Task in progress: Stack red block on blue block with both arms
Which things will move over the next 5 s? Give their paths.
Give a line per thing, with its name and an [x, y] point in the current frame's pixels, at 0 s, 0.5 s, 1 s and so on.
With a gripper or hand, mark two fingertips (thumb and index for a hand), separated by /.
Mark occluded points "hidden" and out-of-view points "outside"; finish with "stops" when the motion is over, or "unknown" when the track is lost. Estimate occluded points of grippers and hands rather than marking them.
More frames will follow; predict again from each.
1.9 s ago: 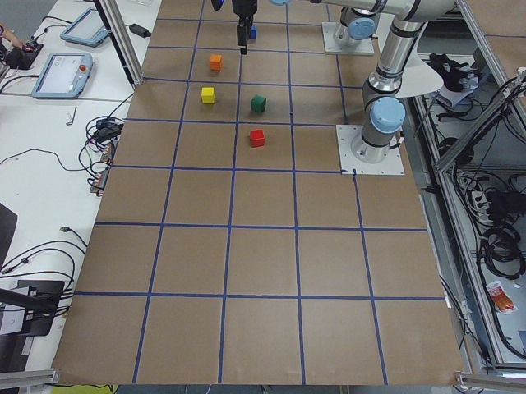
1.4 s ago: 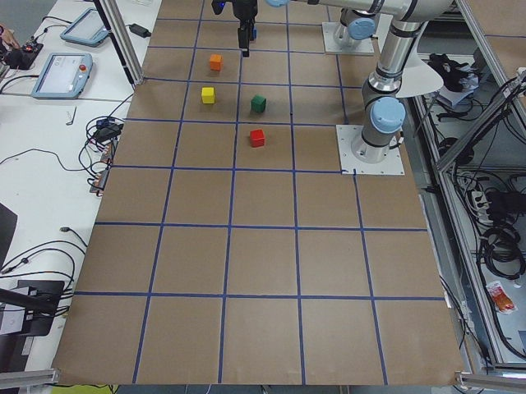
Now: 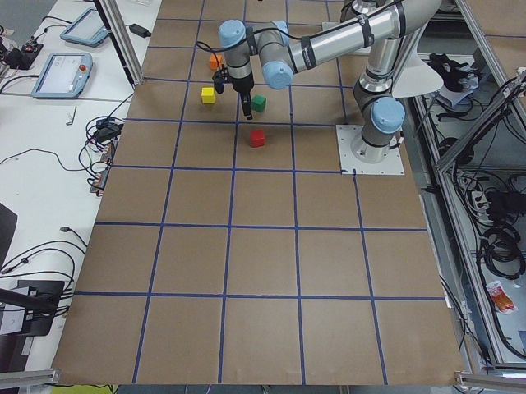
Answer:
red block: [257, 138] [257, 138] [257, 137] [256, 137] [251, 115] [246, 93] [241, 75] [239, 79] stops
person's hand: [7, 34]/[13, 31] [7, 34]/[13, 31] [7, 34]/[12, 32] [7, 34]/[12, 32] [7, 34]/[12, 32] [7, 34]/[13, 31] [7, 34]/[13, 31] [7, 34]/[13, 31] [9, 35]/[14, 33] [13, 41]/[18, 41] [17, 47]/[22, 48]
robot's left gripper: [250, 118]/[250, 101] [260, 137]/[258, 121] [259, 142]/[257, 127] [254, 140]/[254, 131] [239, 104]/[240, 95] [241, 78]/[243, 69] [243, 82]/[245, 74] [234, 83]/[237, 69] [229, 75]/[232, 60] [245, 63]/[250, 47] [245, 61]/[251, 45]
robot's right gripper: [265, 1]/outside [266, 2]/outside [267, 3]/outside [266, 3]/outside [267, 3]/outside [267, 4]/outside [267, 5]/outside [267, 4]/outside [262, 3]/outside [259, 3]/outside [248, 18]/[251, 7]

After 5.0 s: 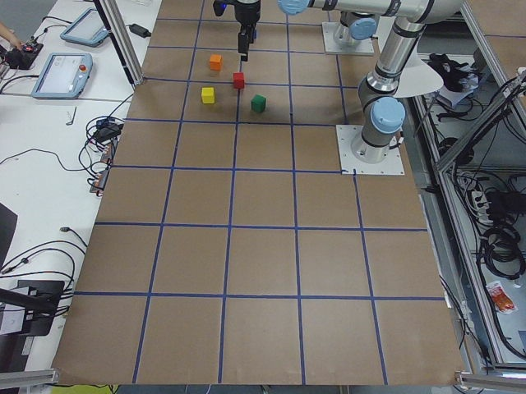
red block: [238, 80] [238, 80] [238, 80] [238, 80] [238, 80] [239, 80] [237, 67] [234, 51] hidden hidden hidden
robot's right gripper: [248, 16]/[252, 6] [242, 46]/[243, 35] [241, 66]/[241, 55] [241, 75]/[241, 63] [242, 81]/[242, 70] [243, 83]/[243, 75] [243, 79]/[243, 73] [238, 52]/[239, 45] [241, 26]/[242, 19] [250, 20]/[250, 15] [253, 22]/[251, 16]

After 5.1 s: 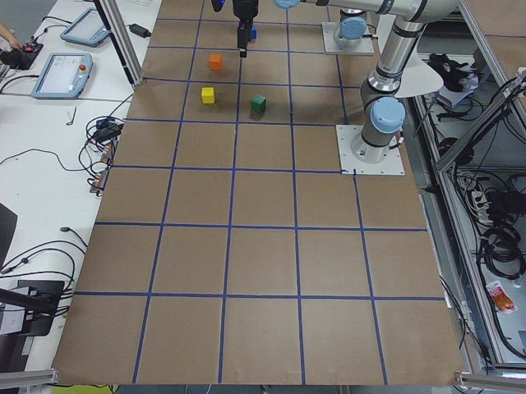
robot's right gripper: [253, 22]/[251, 16] [255, 23]/[253, 17] [256, 25]/[255, 19] [256, 26]/[254, 20] [256, 27]/[255, 21] [256, 26]/[254, 16] [256, 16]/[255, 5] [259, 3]/outside [255, 5]/outside outside outside

